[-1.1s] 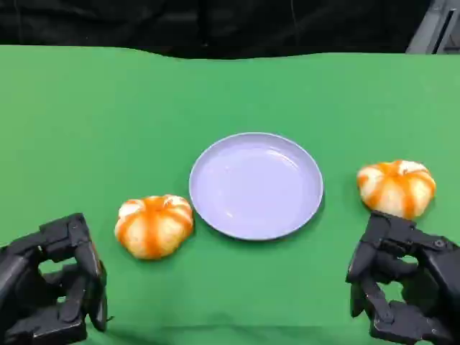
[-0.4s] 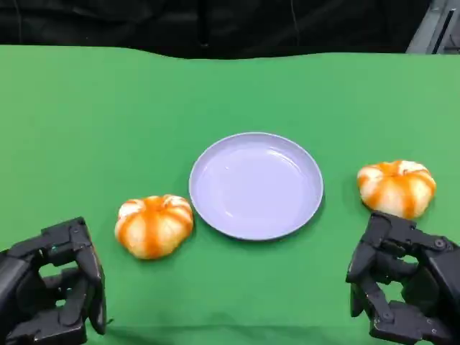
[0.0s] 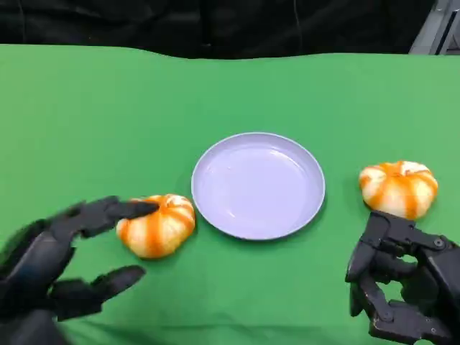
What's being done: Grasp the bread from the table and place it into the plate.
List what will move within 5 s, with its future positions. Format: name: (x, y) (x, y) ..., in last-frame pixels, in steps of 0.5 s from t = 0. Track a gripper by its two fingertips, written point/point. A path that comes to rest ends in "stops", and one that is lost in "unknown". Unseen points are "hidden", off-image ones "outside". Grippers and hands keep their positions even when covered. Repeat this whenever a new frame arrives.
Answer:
orange striped bread bun: (155, 226) (155, 226) (155, 226) (155, 226) (155, 226) (155, 221) (159, 211) (163, 200) (173, 190) (205, 180) (238, 169)
left gripper: (143, 271)/(158, 206) (165, 265)/(178, 180) (160, 267)/(165, 197) (170, 254)/(171, 197) (172, 252)/(171, 198) (169, 248)/(165, 203) (173, 237)/(166, 195) (177, 226)/(167, 187) (185, 216)/(174, 179) (211, 207)/(207, 170) (236, 198)/(240, 161)

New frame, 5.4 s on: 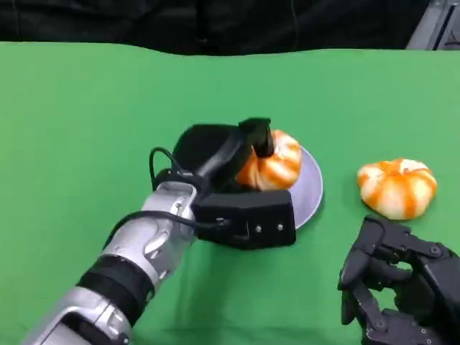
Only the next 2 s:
orange striped bread bun: (264, 161) (269, 178) (275, 194) (276, 198) (273, 198)
left gripper: (257, 191)/(267, 154) (251, 196)/(267, 142) (245, 200)/(268, 130) (246, 164)/(261, 112) (171, 208)/(184, 244)

